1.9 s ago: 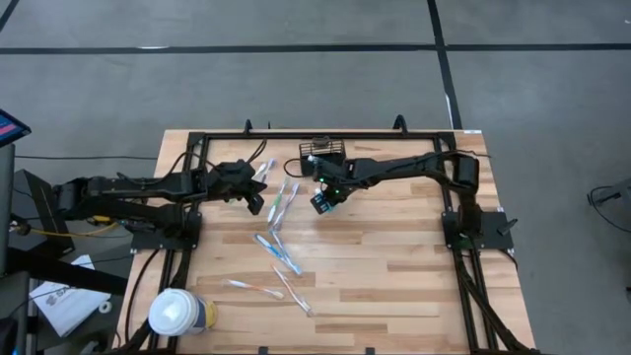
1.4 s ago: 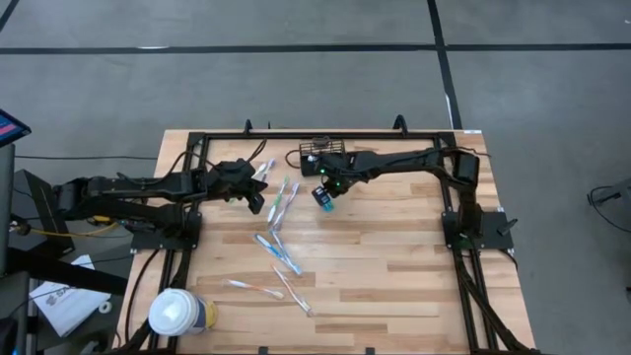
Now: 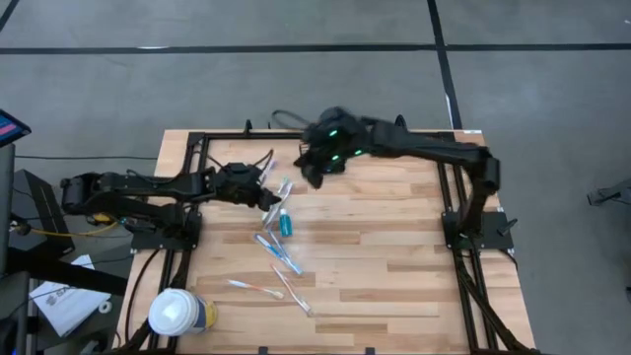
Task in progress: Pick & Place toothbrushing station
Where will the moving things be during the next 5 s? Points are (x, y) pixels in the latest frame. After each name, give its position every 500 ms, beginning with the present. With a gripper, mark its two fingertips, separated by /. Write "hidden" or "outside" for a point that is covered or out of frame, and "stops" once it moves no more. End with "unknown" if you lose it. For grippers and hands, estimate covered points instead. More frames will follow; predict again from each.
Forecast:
teal mouthwash bottle: (285, 223) (285, 223) (285, 223) (288, 223) (290, 224) (290, 227) (291, 229) (303, 225) (321, 204) (316, 156) (325, 144)
purple toothbrush: (279, 205) (279, 205) (279, 205) (283, 204) (290, 204) (295, 208) (297, 210) stops
robot's left gripper: (279, 199)/(282, 200) (283, 222)/(292, 222) (277, 212)/(286, 210) (286, 212)/(296, 211) (293, 212)/(302, 212) (292, 220)/(300, 221) (291, 222)/(295, 223) (303, 216)/(306, 216) (325, 195)/(327, 195) (312, 140)/(314, 143) (325, 131)/(327, 134)
robot's right gripper: (297, 162)/(297, 161) (342, 146)/(344, 138) (347, 155)/(347, 145) (345, 153)/(345, 144) (345, 151)/(345, 142) (346, 146)/(346, 136) (345, 136)/(346, 127) (346, 132)/(348, 123) (346, 132)/(347, 123) (343, 127)/(344, 119) (342, 119)/(344, 111)

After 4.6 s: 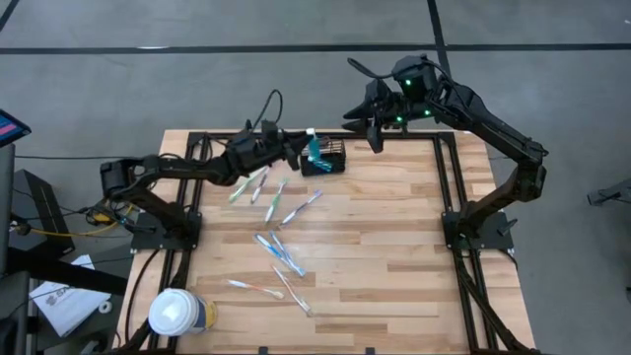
teal mouthwash bottle: (314, 145) (328, 144) (328, 146) (326, 148) (327, 154) (326, 153) (326, 152) (326, 152) hidden (326, 152) (326, 152)
robot's left gripper: (311, 133)/(313, 136) (328, 134)/(330, 137) (328, 136)/(330, 139) (327, 139)/(329, 142) (329, 144)/(331, 148) (328, 141)/(333, 149) (308, 113)/(310, 122) (284, 167)/(284, 172) (266, 176)/(269, 182) (271, 188)/(274, 194) (274, 207)/(276, 215)
robot's right gripper: (342, 126)/(344, 118) (343, 119)/(345, 111) (344, 119)/(346, 112) (343, 120)/(345, 113) (342, 124)/(344, 117) (342, 124)/(344, 117) (343, 127)/(345, 119) (331, 171)/(332, 165) (310, 196)/(313, 190) (313, 170)/(316, 165) (346, 157)/(349, 150)

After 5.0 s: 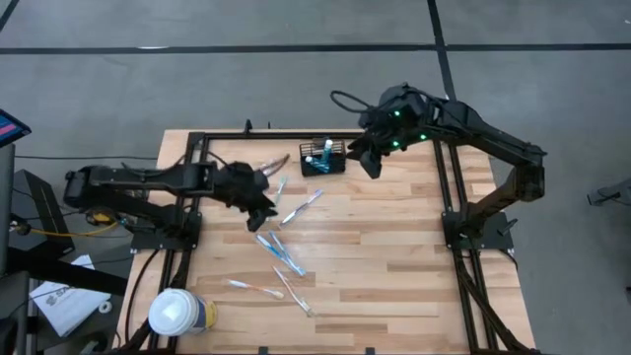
bright blue toothbrush: (278, 253) (278, 254) (278, 254) (278, 254) (278, 254) (276, 257) (274, 259) (278, 258) (304, 244) (343, 221) (320, 252)
pale blue toothbrush: (287, 252) (287, 252) (287, 252) (287, 252) (287, 252) (282, 255) (278, 258) (280, 255) (294, 242) (312, 223) (310, 223)
robot's left gripper: (274, 207)/(276, 215) (293, 238)/(291, 249) (303, 256)/(299, 266) (302, 262)/(298, 272) (303, 265)/(299, 274) (302, 265)/(299, 275) (303, 269)/(300, 277) (305, 273)/(305, 274) (321, 244)/(321, 245) (338, 218)/(338, 218) (336, 223)/(336, 227)

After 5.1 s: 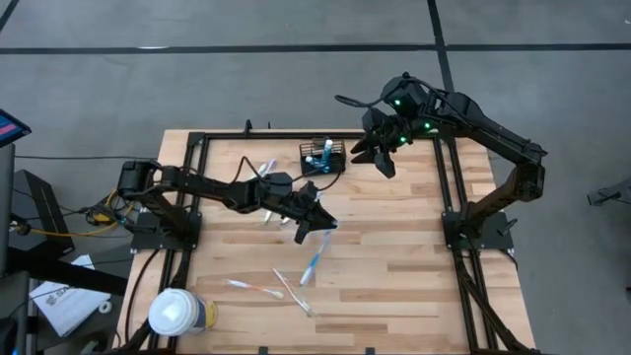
pale blue toothbrush: (310, 223) (333, 220) (320, 158) (303, 136) (300, 130) (300, 127) (305, 131) (308, 138) (309, 143) (308, 149) (306, 150)
robot's left gripper: (336, 223)/(336, 227) (342, 198)/(342, 198) (325, 138)/(325, 138) (303, 118)/(303, 118) (303, 117)/(303, 117) (301, 111)/(301, 111) (303, 113)/(303, 113) (308, 122)/(308, 122) (311, 129)/(311, 129) (309, 135)/(309, 135) (304, 137)/(305, 140)
robot's right gripper: (352, 162)/(351, 154) (352, 162)/(351, 153) (352, 157)/(352, 150) (351, 153)/(352, 146) (350, 149)/(350, 142) stops

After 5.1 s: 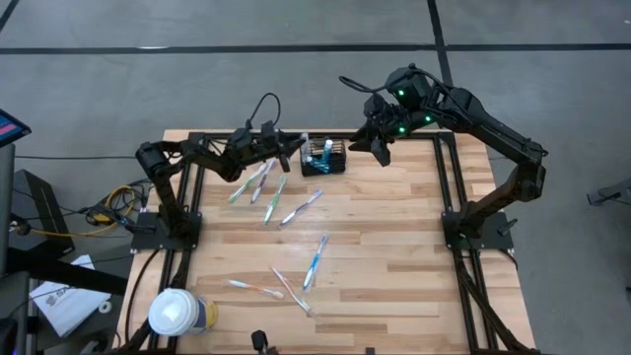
bright blue toothbrush: (314, 263) (314, 263) (314, 263) (314, 263) (314, 263) (314, 263) (314, 263) (314, 263) (324, 263) (343, 238) (323, 169)
robot's left gripper: (304, 136)/(306, 141) (298, 121)/(303, 133) (293, 181)/(298, 185) (305, 223)/(314, 226) (318, 230)/(328, 234) (314, 233)/(324, 236) (317, 232)/(326, 235) (324, 239)/(333, 242) (328, 241)/(329, 241) (363, 222)/(363, 222) (323, 137)/(323, 137)
robot's right gripper: (349, 149)/(350, 141) (348, 148)/(349, 140) (345, 139)/(345, 131) (341, 139)/(340, 130) (345, 148)/(343, 139) (345, 147)/(342, 138) (345, 147)/(342, 137) (345, 147)/(342, 137) (344, 146)/(342, 137) (343, 145)/(341, 135) (343, 131)/(342, 122)

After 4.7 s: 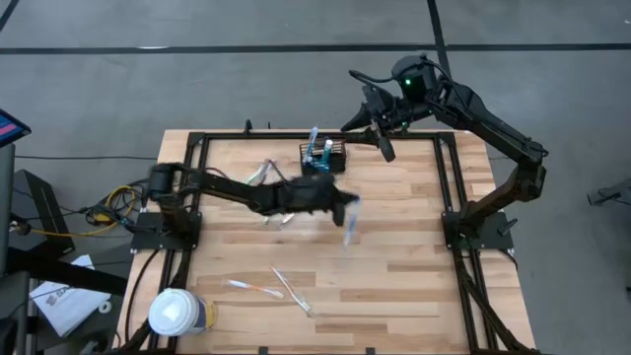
bright blue toothbrush: (352, 222) (304, 133) (295, 127) (296, 129) (299, 134) (302, 141) (305, 150) stops
robot's left gripper: (357, 194)/(357, 194) (299, 113)/(299, 113) (284, 106)/(284, 106) (291, 107)/(291, 107) (295, 113)/(295, 113) (299, 120)/(300, 120) (306, 136)/(306, 136) (307, 138)/(308, 141) (302, 128)/(310, 142) (278, 113)/(283, 124) (268, 161)/(272, 166)
robot's right gripper: (344, 140)/(342, 131) (341, 122)/(340, 113) (343, 100)/(344, 93) (345, 97)/(345, 90) (345, 99)/(345, 92) (345, 100)/(345, 93) (344, 111)/(344, 103) (345, 114)/(345, 106) (345, 114)/(345, 106) (339, 103)/(339, 95) (330, 125)/(328, 116)

